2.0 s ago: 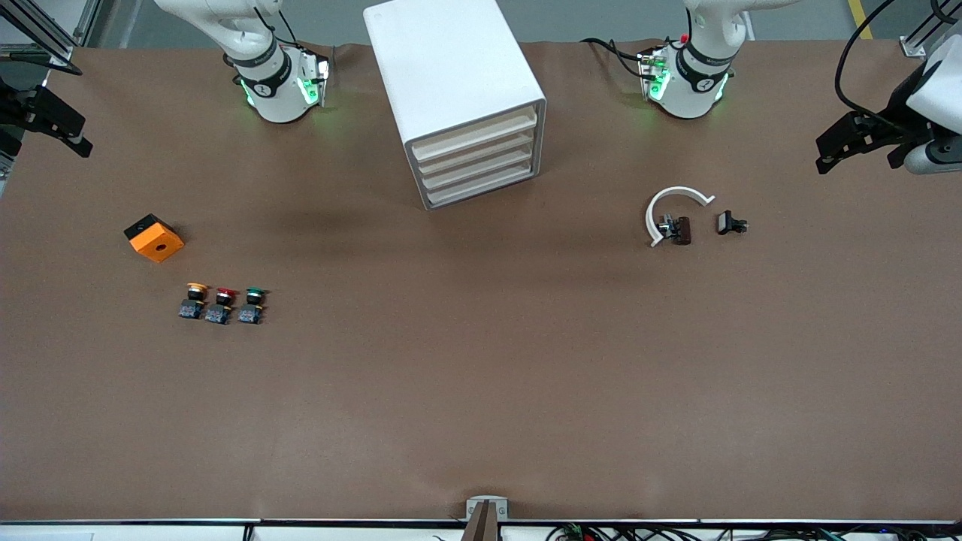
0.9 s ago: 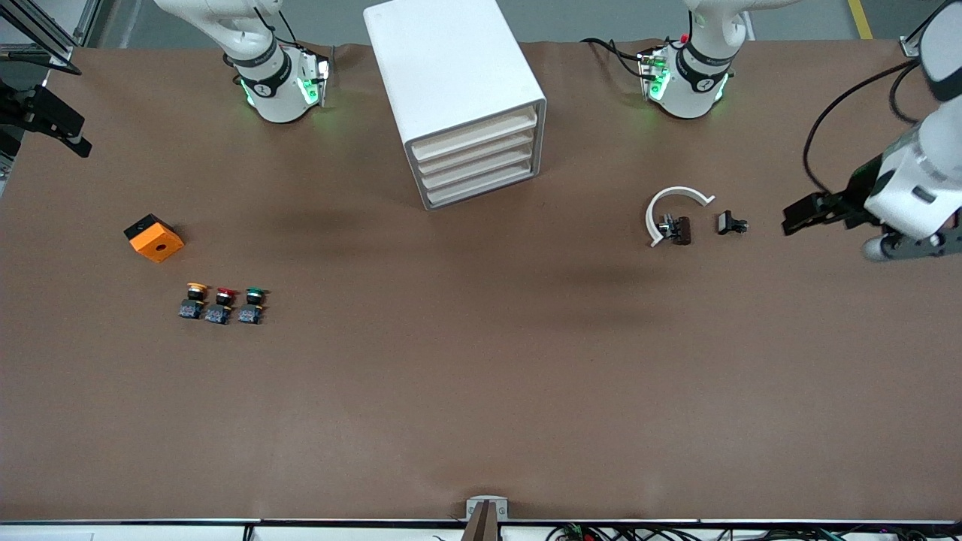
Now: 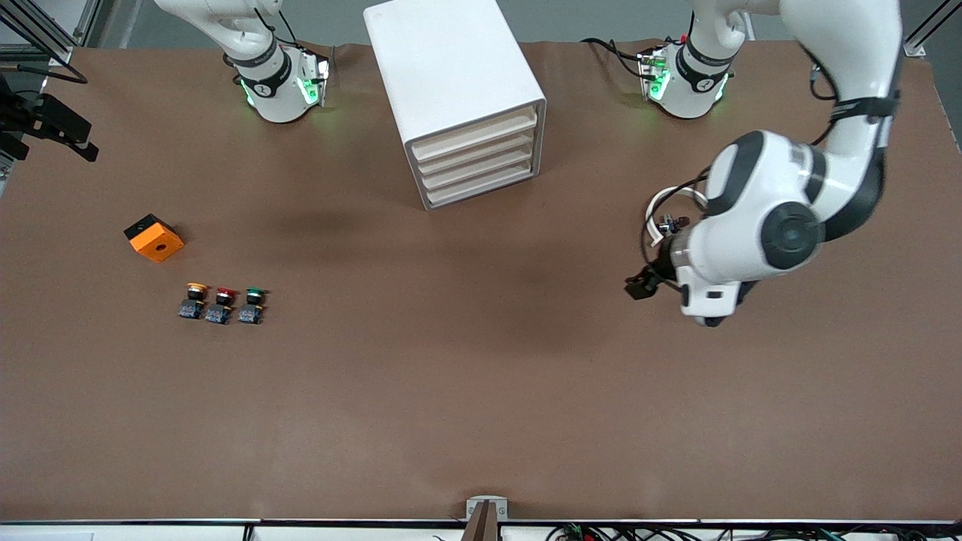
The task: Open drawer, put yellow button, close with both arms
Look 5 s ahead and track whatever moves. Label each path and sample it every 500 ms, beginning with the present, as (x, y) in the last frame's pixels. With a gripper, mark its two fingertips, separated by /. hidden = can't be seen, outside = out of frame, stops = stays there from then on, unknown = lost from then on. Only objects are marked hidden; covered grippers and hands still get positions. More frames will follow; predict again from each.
yellow push button: (192, 301) (192, 301) (192, 301) (192, 301) (192, 301) (192, 301) (189, 301) (189, 293) (189, 252) (251, 209) (346, 166)
white drawer: (461, 101) (461, 101) (461, 101) (461, 101) (461, 101) (461, 101) (463, 104) (474, 128) (485, 154) (489, 164) (489, 164)
robot's left gripper: (626, 282)/(656, 246) (554, 272)/(558, 226) (508, 224)/(502, 183) (499, 181)/(493, 147) (491, 156)/(483, 132) (481, 140)/(477, 127) (479, 134)/(477, 130) (493, 157)/(492, 153) (504, 183)/(503, 179) (521, 226)/(517, 204) (571, 275)/(567, 235)
robot's right gripper: (31, 155)/(95, 156) (47, 151)/(108, 153) (62, 212)/(115, 219) (126, 270)/(170, 274) (157, 295)/(196, 299) (169, 301)/(205, 305) (180, 306)/(196, 308) (181, 298)/(198, 299) (174, 266)/(192, 268) (208, 196)/(229, 203) (313, 148)/(331, 161)

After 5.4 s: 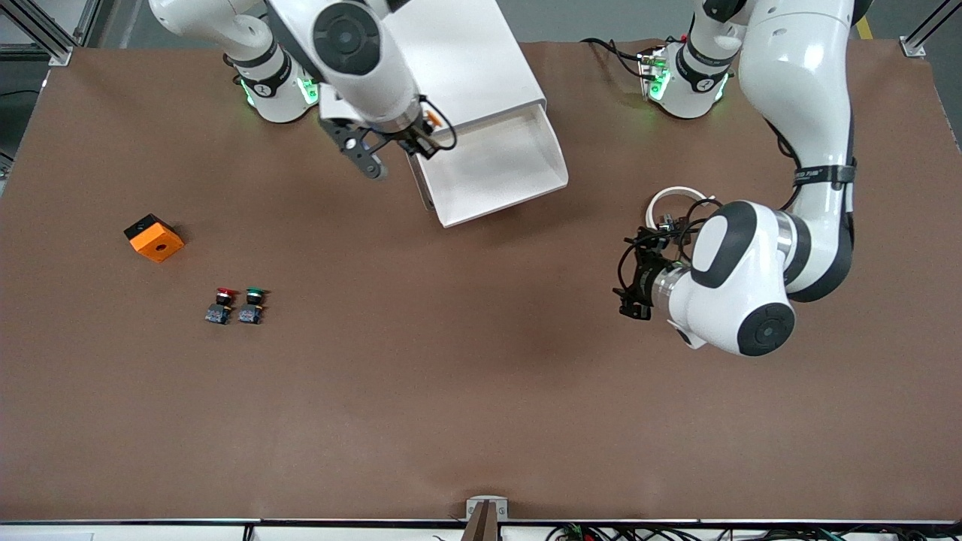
yellow push button: (422, 131) (457, 146) (490, 161) (491, 165) (491, 167) (491, 167) (483, 156) hidden hidden hidden hidden
white drawer: (489, 164) (489, 164) (489, 164) (489, 164) (489, 164) (489, 164) (480, 153) (465, 112) (462, 101) stops
robot's left gripper: (620, 287)/(631, 241) (648, 299)/(682, 263) (645, 292)/(687, 266) (604, 263)/(646, 244) (575, 229)/(618, 216) (541, 223)/(582, 210) (517, 201)/(557, 188) (498, 163)/(537, 151) (489, 149)/(528, 138) (498, 175)/(537, 161) (594, 255)/(636, 234)
robot's right gripper: (412, 131)/(426, 147) (463, 156)/(473, 173) (480, 159)/(489, 175) (482, 157)/(492, 176) (483, 144)/(504, 184) (432, 131)/(458, 174) (314, 107)/(358, 141) (202, 127)/(252, 147) (132, 164)/(183, 173) (91, 172)/(143, 177) (66, 157)/(122, 162)

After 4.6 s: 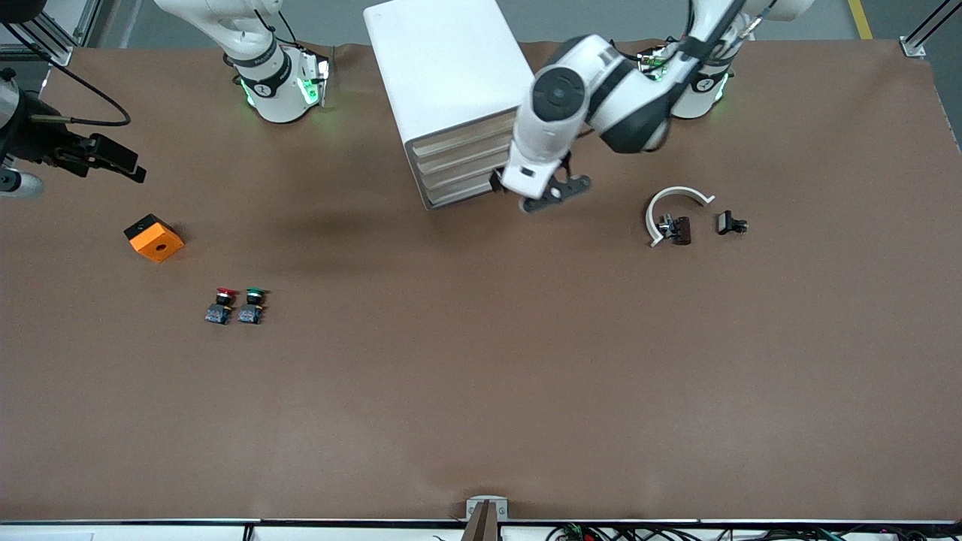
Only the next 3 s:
robot's left gripper: (505, 187)/(544, 170) (609, 261)/(651, 240) (759, 271)/(813, 258) (834, 224)/(902, 212) (827, 164)/(896, 154) (816, 147)/(882, 138) (814, 156)/(880, 150)
robot's right gripper: (90, 172)/(142, 177) (64, 155)/(120, 160) (51, 153)/(109, 158) stops

